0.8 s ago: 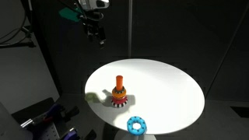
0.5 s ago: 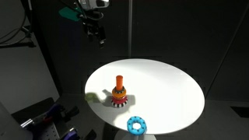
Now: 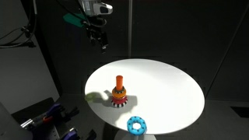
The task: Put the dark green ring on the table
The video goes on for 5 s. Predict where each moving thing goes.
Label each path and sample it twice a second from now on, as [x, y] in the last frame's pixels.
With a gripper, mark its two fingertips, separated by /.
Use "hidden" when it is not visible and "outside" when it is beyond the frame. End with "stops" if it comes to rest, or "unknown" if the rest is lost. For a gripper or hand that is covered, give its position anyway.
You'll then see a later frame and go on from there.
gripper: [103, 53]/[94, 47] [109, 65]/[101, 59] [111, 79]/[103, 72] [116, 89]/[107, 82] [116, 91]/[107, 84] [116, 93]/[108, 86] [119, 96]/[111, 89] [121, 95]/[113, 88] stops

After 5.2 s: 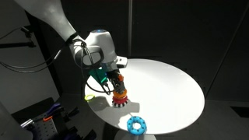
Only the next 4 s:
dark green ring: [120, 89] [121, 87] [120, 79] [119, 72] [116, 71] [112, 75] [105, 85] [98, 92] [98, 91]
gripper: [121, 94]/[115, 88] [122, 92]/[116, 87] [123, 85]/[117, 80] [121, 77]/[115, 73] [115, 76]/[110, 71] [111, 81]/[106, 76] [113, 86]/[106, 79] [112, 89]/[105, 81] [111, 89]/[103, 81]

